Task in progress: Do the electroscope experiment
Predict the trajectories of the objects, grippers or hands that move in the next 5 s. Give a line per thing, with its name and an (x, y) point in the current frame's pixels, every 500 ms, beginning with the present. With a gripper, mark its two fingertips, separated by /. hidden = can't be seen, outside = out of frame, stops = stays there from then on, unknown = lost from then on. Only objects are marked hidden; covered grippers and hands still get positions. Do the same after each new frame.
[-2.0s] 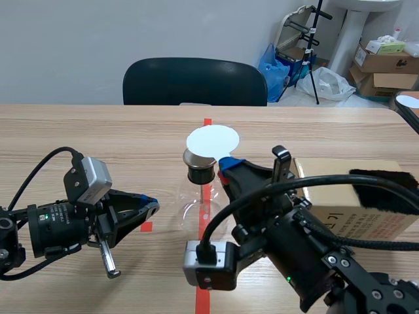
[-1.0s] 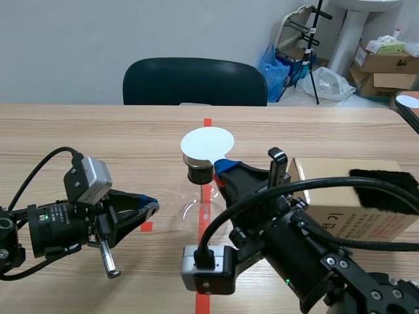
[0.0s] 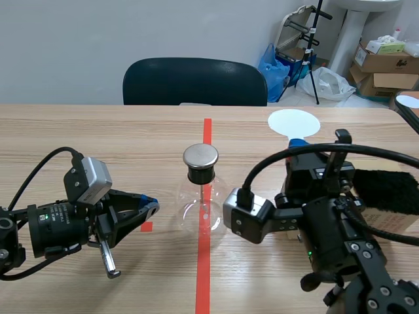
white paddle with red-taped handle: (295, 132) (314, 131) (261, 141) (215, 150) (202, 156) (202, 156) (231, 145) (279, 135) (305, 132) stops
robot's right gripper: (293, 151)/(294, 150) (311, 150)/(311, 149) (266, 156)/(266, 155) (223, 172)/(223, 171) (215, 177)/(215, 176) (215, 177)/(215, 176) (229, 169)/(229, 168) (281, 153)/(281, 152) (305, 150)/(306, 149) stops

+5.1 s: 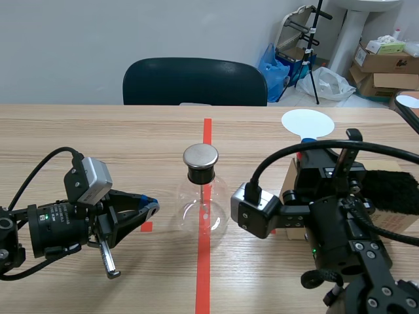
white paddle with red-taped handle: (308, 132) (308, 132) (308, 132) (308, 132) (308, 132) (308, 132) (319, 132) (341, 135) (347, 163) (336, 187) (328, 193)
robot's left gripper: (157, 205)/(157, 205) (157, 205)/(157, 205) (157, 207)/(157, 207) (157, 207)/(157, 207) (157, 207)/(157, 207) (157, 207)/(157, 207) (157, 207)/(157, 207) (157, 207)/(157, 207) (157, 209)/(157, 209) (122, 222)/(122, 222) (68, 248)/(68, 248)
robot's right gripper: (305, 150)/(305, 149) (305, 150)/(305, 149) (305, 150)/(305, 149) (306, 151)/(306, 150) (306, 151)/(306, 150) (306, 151)/(306, 150) (307, 153)/(307, 152) (342, 156)/(343, 155) (342, 174)/(342, 173) (339, 208)/(339, 207) (330, 209)/(330, 208)

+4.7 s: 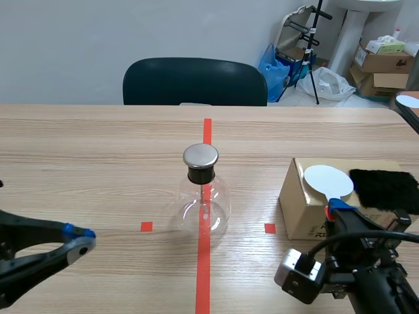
white paddle with red-taped handle: (331, 190) (326, 196) (327, 203) stops
robot's left gripper: (96, 235)/(96, 235) (70, 245)/(70, 245) (68, 201)/(73, 305) (68, 203)/(73, 307) (68, 202)/(73, 305) (67, 197)/(72, 299) (64, 190)/(71, 290) stops
robot's right gripper: (333, 208)/(334, 208) (328, 213)/(328, 213) (328, 224)/(328, 224) (320, 239)/(337, 207) (317, 245)/(341, 199) stops

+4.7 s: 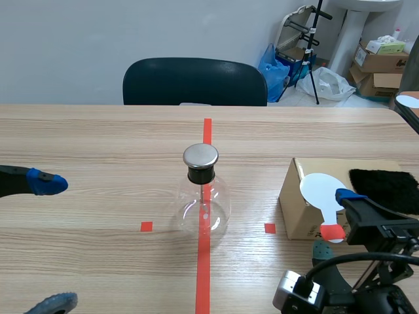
robot's left gripper: (63, 189)/(71, 288) (63, 189)/(71, 288) (64, 190)/(71, 289) (64, 190)/(71, 289) (64, 190)/(71, 289) (88, 194)/(128, 273) (76, 130)/(147, 170) (71, 119)/(142, 151) stops
robot's right gripper: (317, 245)/(341, 199) (317, 245)/(341, 199) (317, 245)/(341, 199) (317, 245)/(341, 199) (350, 260)/(384, 210) (396, 246)/outside (360, 181)/outside (319, 190)/(393, 137) (316, 196)/(388, 142) stops

